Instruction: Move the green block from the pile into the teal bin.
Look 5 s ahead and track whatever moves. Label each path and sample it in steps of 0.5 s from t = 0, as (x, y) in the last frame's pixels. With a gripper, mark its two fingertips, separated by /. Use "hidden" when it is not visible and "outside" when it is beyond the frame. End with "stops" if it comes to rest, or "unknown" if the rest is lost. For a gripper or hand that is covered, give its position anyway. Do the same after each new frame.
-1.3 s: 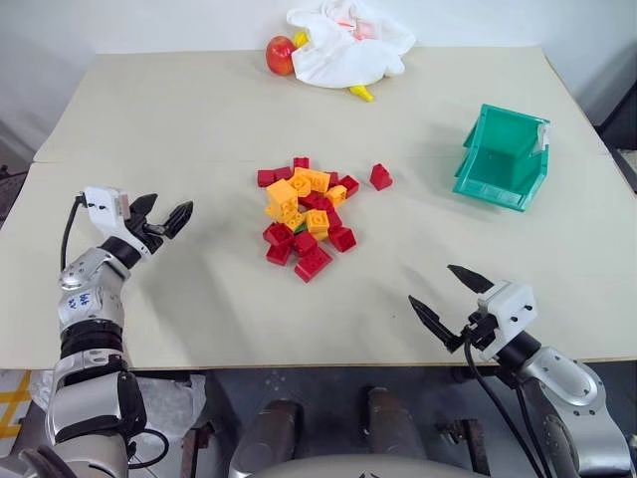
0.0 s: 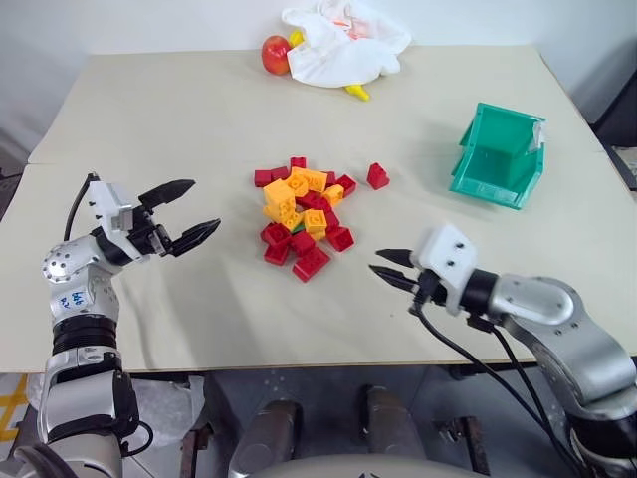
green block: (300, 226) hidden hidden hidden hidden (376, 222) (374, 220) (374, 220) (375, 225) stops
small yellow block: (315, 222) hidden (337, 213) (355, 219) (377, 227) (394, 233) (392, 231) (392, 231) (392, 235) stops
long yellow block: (309, 179) (302, 178) (293, 179) (298, 175) (306, 170) (312, 165) (309, 164) (309, 164) (306, 164) stops
square yellow block: (279, 196) (267, 196) hidden hidden hidden (259, 206) (257, 206) (257, 206) (255, 207) stops
rounded yellow block: (290, 220) hidden (312, 208) (328, 205) (349, 202) (365, 199) (362, 198) (362, 198) (360, 202) (356, 205) (355, 205)
small red block: (377, 176) (369, 175) (361, 173) (366, 172) (374, 171) (380, 170) (378, 169) (377, 168) hidden (369, 167) (369, 167)
left gripper: (195, 181)/(221, 220) (202, 208)/(218, 252) (200, 209)/(218, 254) (210, 210)/(226, 255) (221, 211)/(235, 256) (231, 211)/(243, 255) (236, 206)/(249, 250) (249, 206)/(261, 252) (257, 210)/(268, 257) stops
right gripper: (368, 265)/(375, 252) (278, 234)/(281, 229) (278, 216)/(281, 211) (333, 223)/(338, 215) (397, 234)/(403, 223) (451, 248)/(464, 227) (427, 247)/(456, 207) (363, 223)/(391, 192) (353, 221)/(375, 196) (361, 229)/(381, 205) (360, 234)/(381, 210)

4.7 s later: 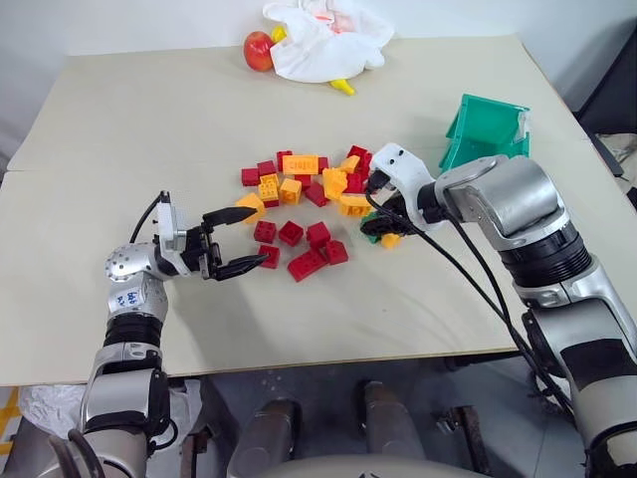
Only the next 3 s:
green block: (374, 227) (370, 228) (368, 232) (394, 211) (483, 151) (486, 160) hidden
left gripper: (258, 209)/(270, 256) (257, 208)/(270, 254) (257, 207)/(271, 253) (273, 202)/(286, 248) (329, 180)/(344, 227) (348, 160)/(363, 207) (324, 154)/(344, 197)
right gripper: (360, 230)/(384, 206) (359, 236)/(379, 212) (354, 237)/(375, 215) (380, 216)/(399, 197) (468, 154)/(492, 133) (474, 142)/(502, 113) (453, 159)/(493, 116)

